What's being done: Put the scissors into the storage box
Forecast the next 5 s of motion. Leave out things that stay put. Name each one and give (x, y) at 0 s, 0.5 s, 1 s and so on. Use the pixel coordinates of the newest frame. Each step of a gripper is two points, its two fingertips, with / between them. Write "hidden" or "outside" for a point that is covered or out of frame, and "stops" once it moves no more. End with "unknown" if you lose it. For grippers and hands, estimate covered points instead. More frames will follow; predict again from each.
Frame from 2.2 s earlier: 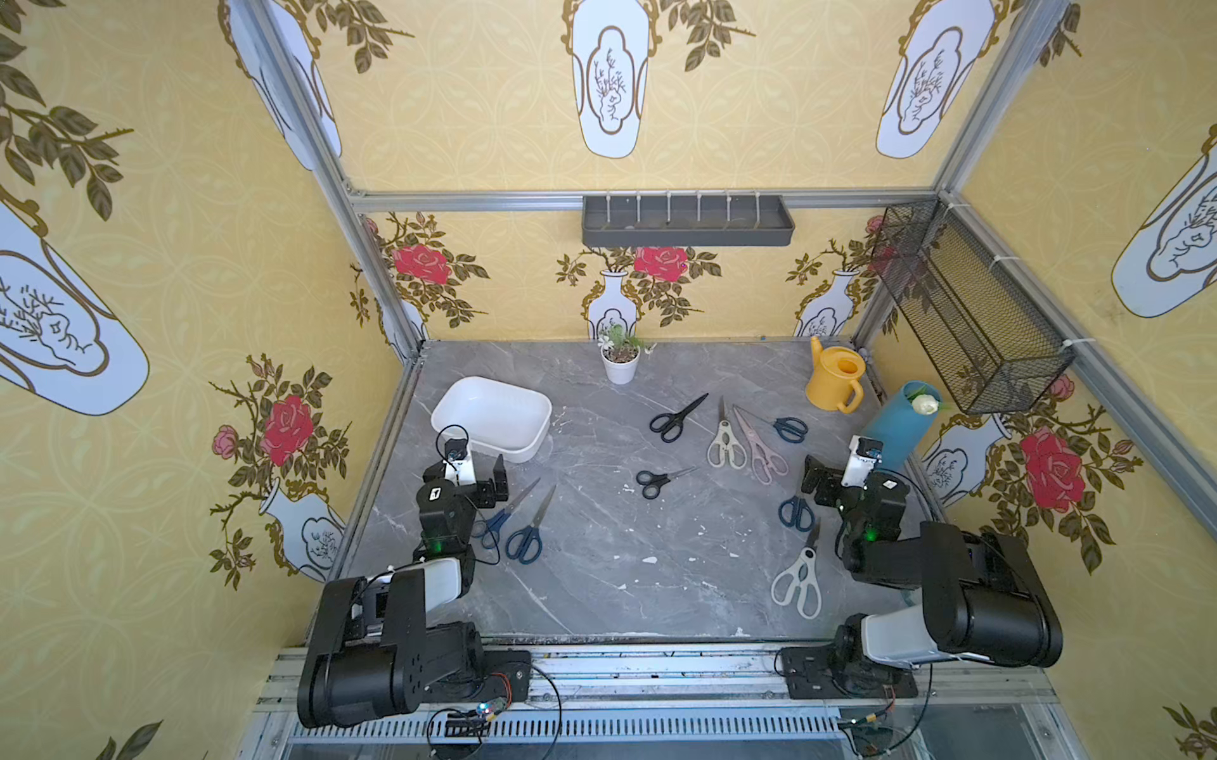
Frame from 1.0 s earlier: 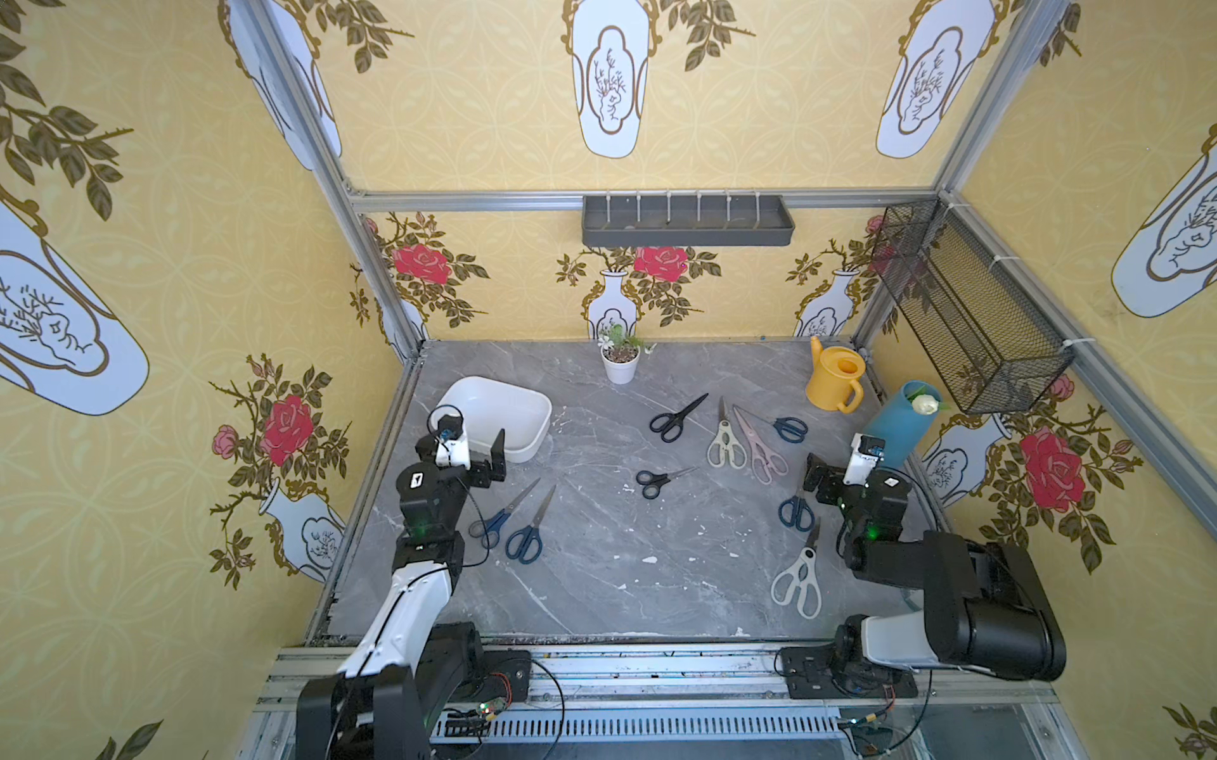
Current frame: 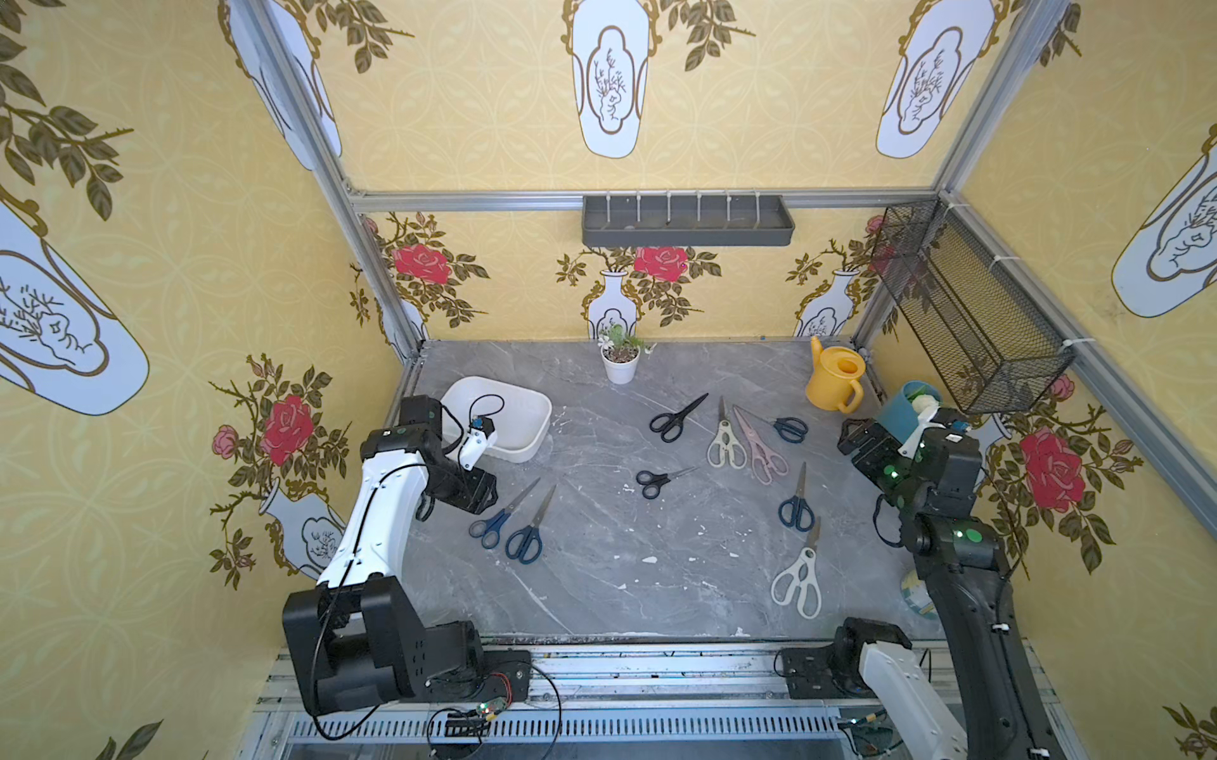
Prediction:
blue-handled scissors: (500, 517) (500, 517) (500, 517) (500, 516) (496, 502) (479, 452) (468, 405) (484, 407) stops
robot's left gripper: (467, 489)/(495, 500) (464, 520)/(480, 530) (468, 524)/(479, 532) (471, 526)/(479, 532) (472, 527)/(474, 528) (433, 425)/(434, 427) (438, 385)/(438, 388) (469, 387)/(466, 397) (460, 372)/(473, 396) (485, 521)/(504, 526) (503, 538)/(517, 544)
robot's right gripper: (845, 421)/(881, 454) (690, 489)/(732, 495) (636, 506)/(679, 508) (637, 503)/(681, 508) (643, 487)/(687, 493) (670, 478)/(712, 491) (657, 477)/(697, 492) (644, 478)/(684, 493) (644, 469)/(683, 485) (592, 526)/(632, 505) (635, 595)/(659, 532)

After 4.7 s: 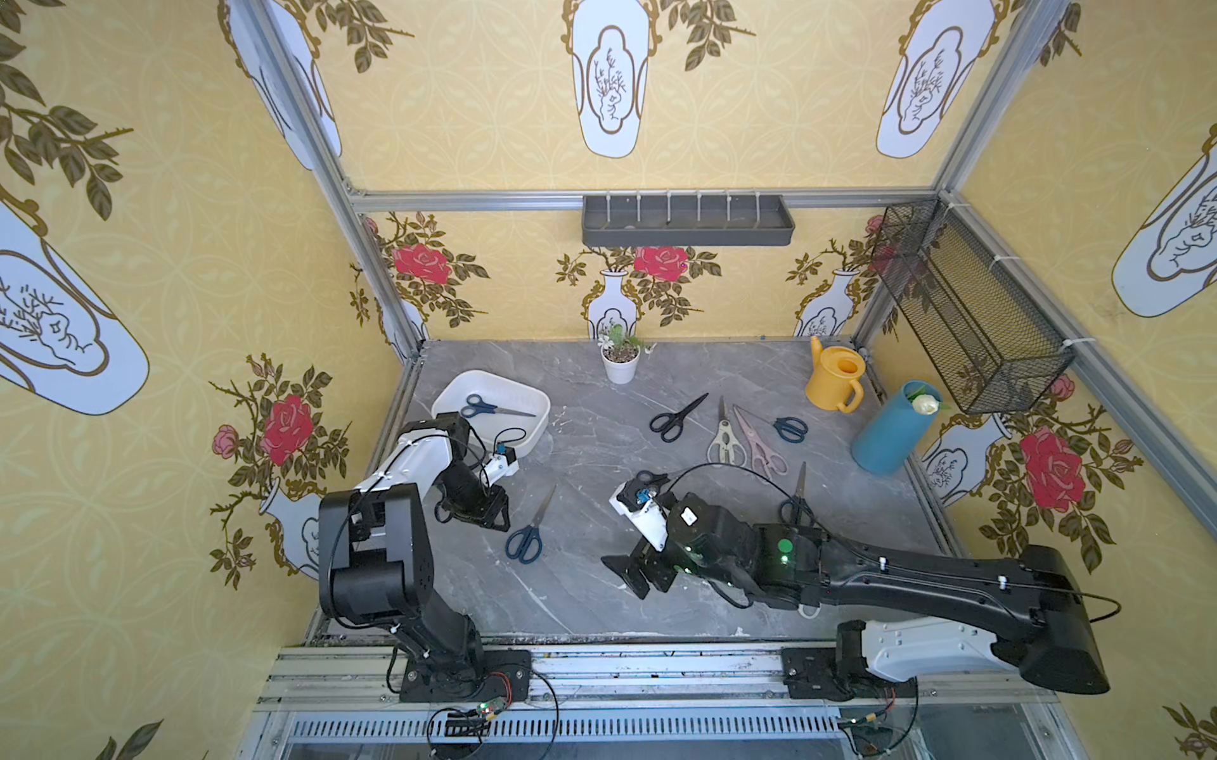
dark blue scissors: (529, 530) (529, 530) (529, 527) (529, 513) (485, 429) (478, 394) (488, 404) (491, 403) (491, 403) (493, 407) (499, 416)
robot's left gripper: (492, 525)/(508, 530) (506, 536)/(518, 541) (509, 546)/(516, 550) (502, 517)/(504, 518) (448, 385)/(449, 387) (455, 370)/(455, 373) (474, 384)/(473, 389) (453, 308)/(464, 344) (436, 348)/(460, 364) (446, 372)/(462, 382) (458, 393)/(460, 393)
robot's right gripper: (603, 564)/(634, 515) (660, 605)/(682, 541) (665, 601)/(689, 539) (656, 590)/(684, 531) (632, 533)/(665, 484) (610, 517)/(643, 474) (597, 511)/(633, 478) (596, 432)/(635, 440) (589, 438)/(623, 452) (598, 449)/(634, 464) (600, 446)/(637, 461)

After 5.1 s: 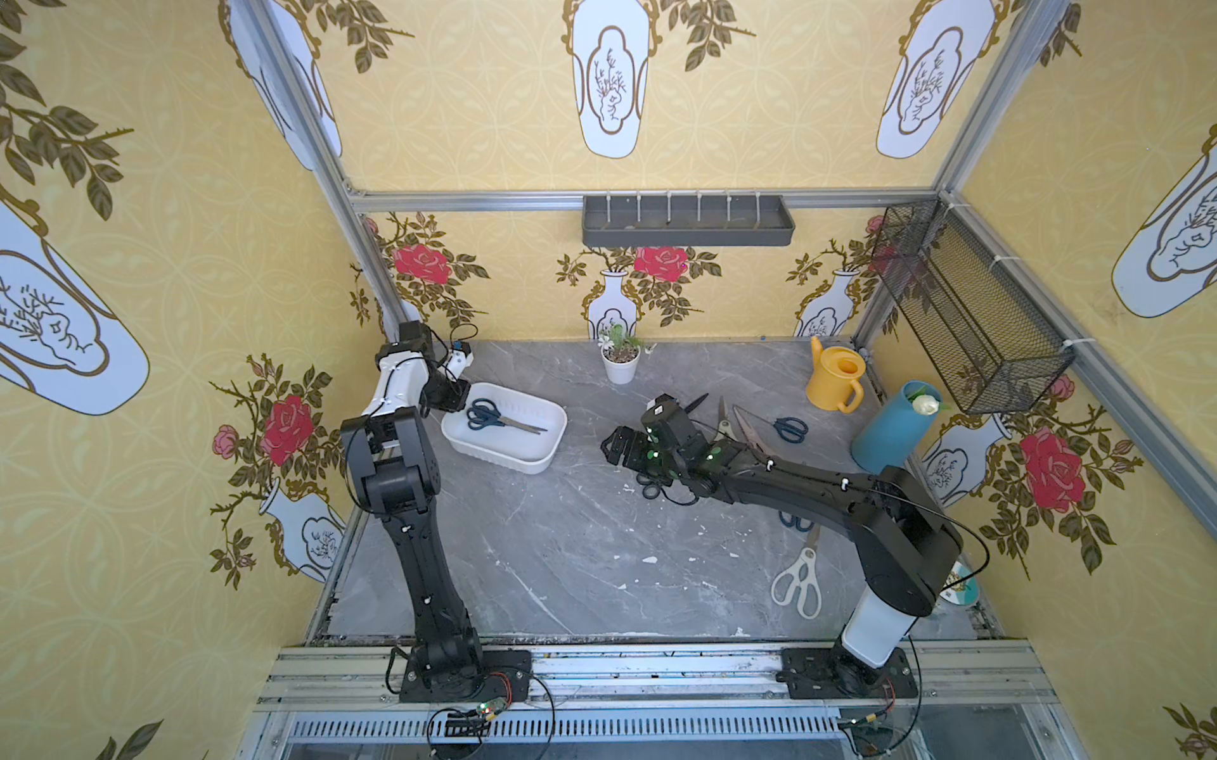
white storage box: (504, 426) (537, 461) (544, 465) (542, 465) (542, 465) (547, 462) (554, 465) stops
blue-handled scissors: (502, 420) (523, 464) (519, 471) (519, 471) (519, 471) (528, 473) (545, 483) (550, 494) stops
dark blue scissors: (500, 418) (522, 464) (519, 471) (519, 471) (519, 471) (528, 473) (552, 477) (566, 479) stops
robot's left gripper: (460, 405)/(462, 406) (487, 486)/(490, 484) (481, 502)/(499, 484) (471, 441)/(497, 449) (516, 416)/(533, 426) (529, 426)/(540, 432) (542, 436)/(544, 436) (523, 454)/(526, 453) (506, 434)/(526, 432) (497, 444)/(518, 445) (496, 442)/(517, 444)
robot's right gripper: (603, 444)/(640, 460) (619, 423)/(643, 460) (591, 453)/(622, 486) (613, 455)/(649, 484) (622, 462)/(658, 488) (615, 467)/(652, 493) (649, 472)/(685, 503) (686, 489)/(716, 516) (735, 485)/(757, 501) (797, 504)/(811, 514) (804, 513)/(818, 523)

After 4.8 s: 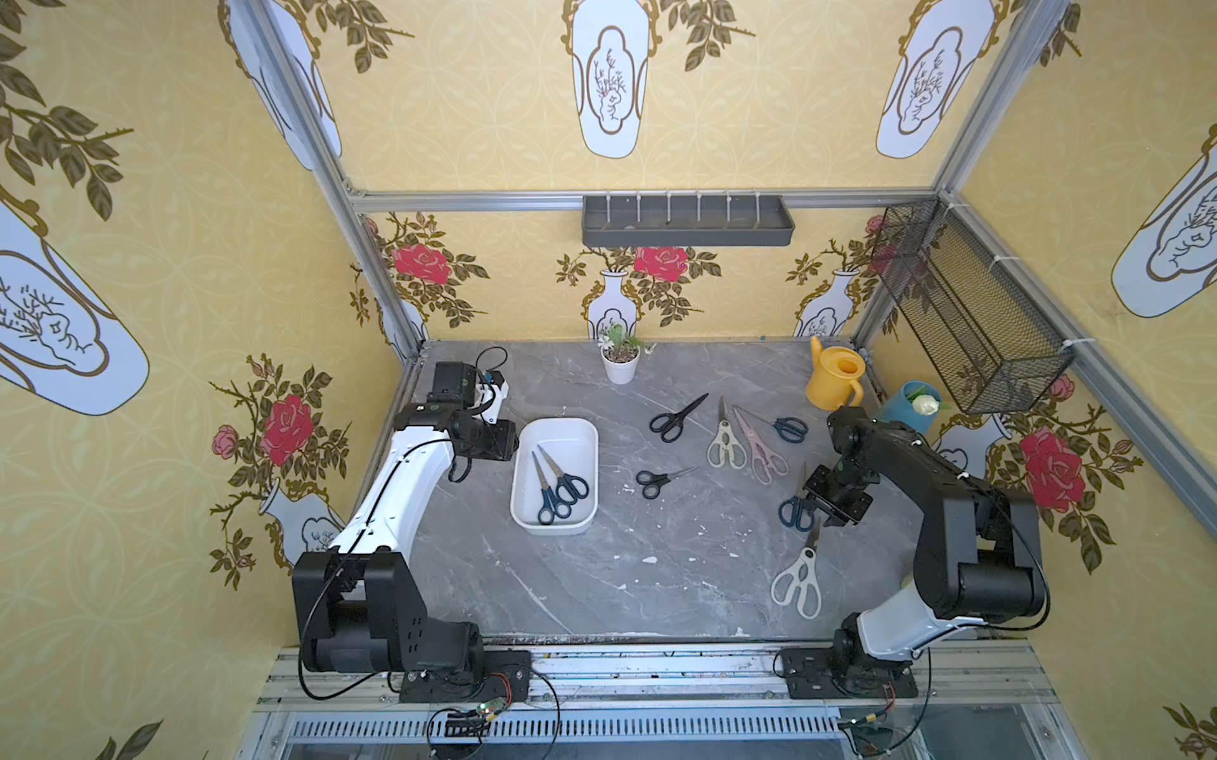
dark blue scissors: (797, 502) (797, 502) (796, 501) (786, 495) (713, 482) (612, 473) (567, 479) stops
robot's left gripper: (496, 442)/(517, 444) (495, 443)/(516, 444) (493, 444)/(515, 446) (491, 444)/(513, 446) (486, 440)/(508, 442) (461, 459)/(483, 458) (463, 460)/(485, 460) (466, 461)/(488, 460) (518, 448)/(535, 452) (615, 459)/(624, 469) (642, 467)/(651, 477)
robot's right gripper: (810, 514)/(825, 524) (793, 509)/(806, 517) (788, 518)/(798, 524) (781, 507)/(789, 510) (689, 480)/(697, 483) (579, 468)/(587, 471) (556, 483)/(564, 485) (554, 484)/(570, 489) (636, 459)/(655, 466) (736, 486)/(752, 501) (750, 494)/(767, 511)

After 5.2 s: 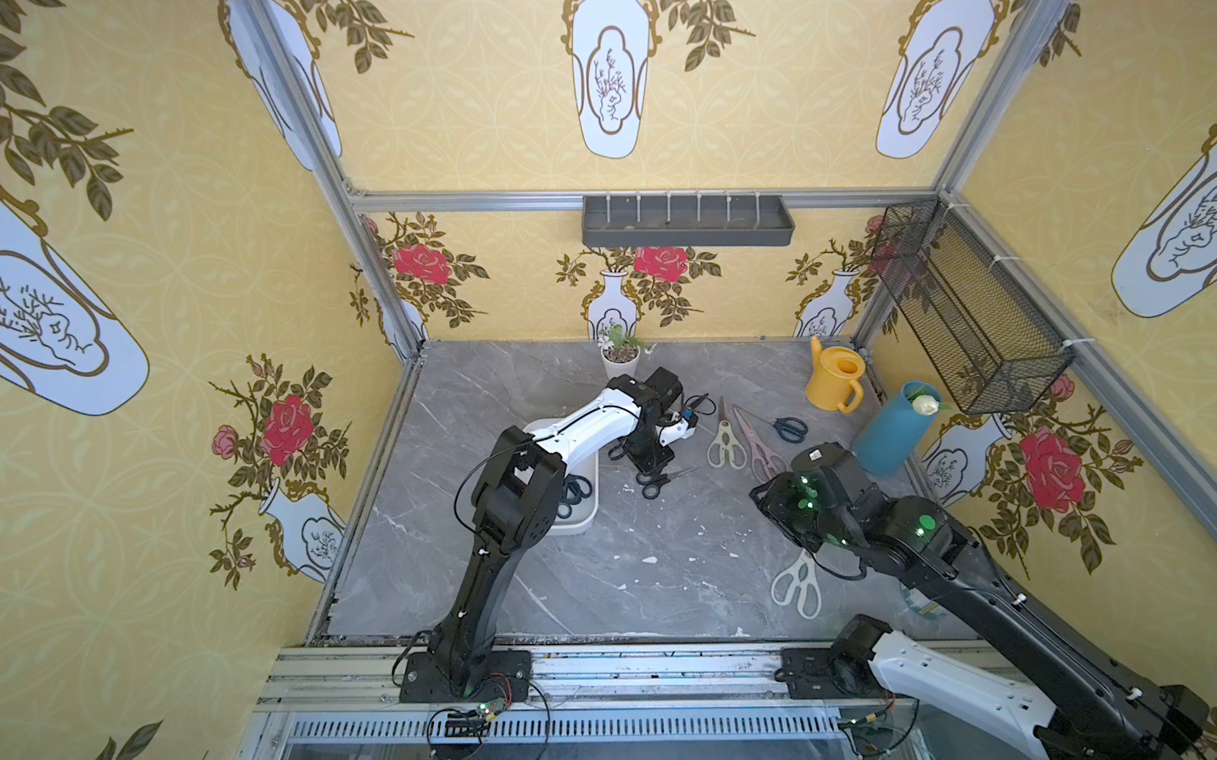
small black scissors: (658, 481) (658, 481) (658, 480) (655, 475) (636, 471) (555, 479) stops
robot's left gripper: (649, 465)/(657, 474) (647, 474)/(655, 485) (645, 480)/(654, 494) (647, 482)/(651, 488) (631, 467)/(636, 472) (561, 489)/(568, 490) (559, 495)/(570, 496) (560, 471)/(574, 473) (526, 487)/(540, 490) (517, 481)/(531, 484) (516, 475)/(530, 479)
robot's right gripper: (752, 493)/(769, 509) (755, 500)/(774, 517) (757, 503)/(776, 521) (762, 501)/(782, 519) (765, 499)/(785, 518) (749, 498)/(769, 517) (736, 491)/(756, 510) (731, 477)/(754, 493) (737, 456)/(757, 463) (714, 444)/(735, 449) (714, 454)/(734, 456)

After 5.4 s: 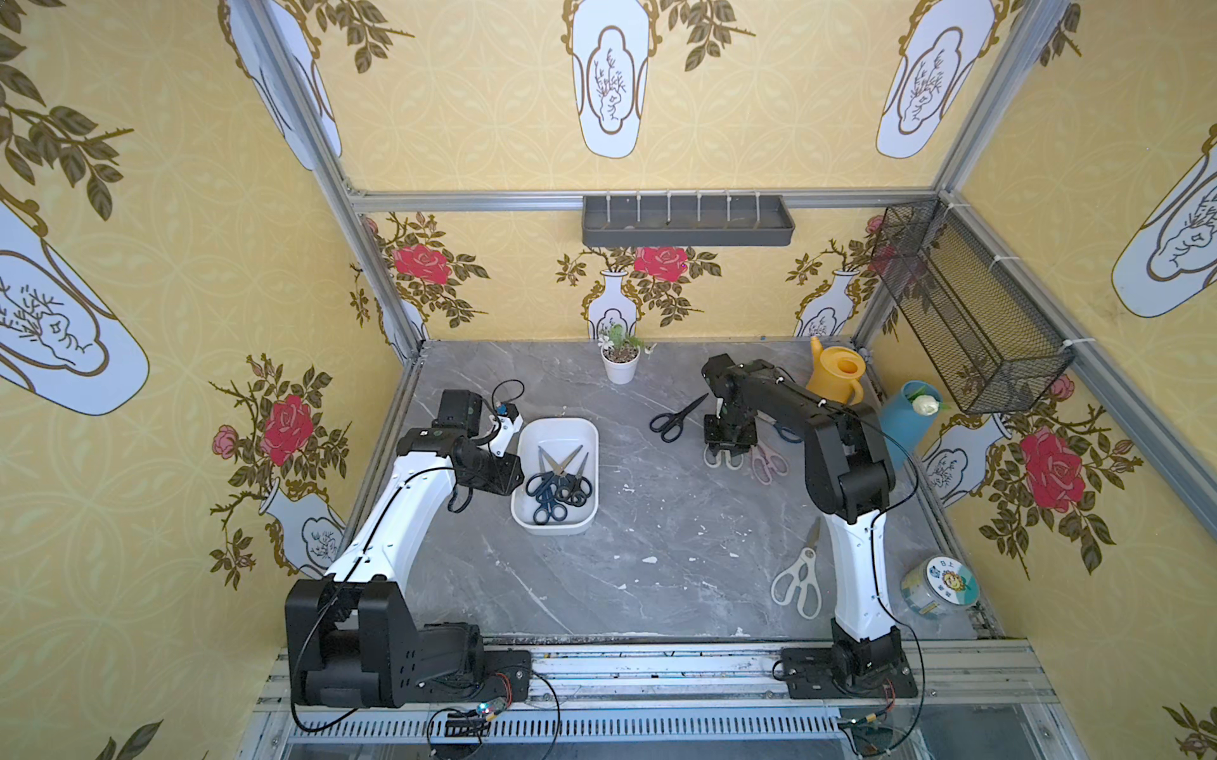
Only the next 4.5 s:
cream kitchen scissors: (723, 439) (680, 448) (611, 511) (612, 521) (612, 521) (613, 519) (615, 512) (610, 500) (556, 480) (559, 490)
robot's left gripper: (506, 476)/(522, 479) (493, 472)/(509, 474) (470, 469)/(486, 467) (487, 475)/(507, 468) (484, 484)/(503, 480) (486, 481)/(508, 482) (470, 482)/(496, 491) (463, 498)/(490, 509) (464, 484)/(491, 492) (471, 475)/(497, 480)
robot's right gripper: (714, 452)/(730, 453) (671, 444)/(688, 447) (588, 448)/(603, 453) (629, 499)/(648, 502) (621, 528)/(637, 527) (626, 527)/(639, 526) (639, 526)/(641, 526) (635, 509)/(637, 509) (575, 483)/(577, 483) (572, 497)/(582, 496)

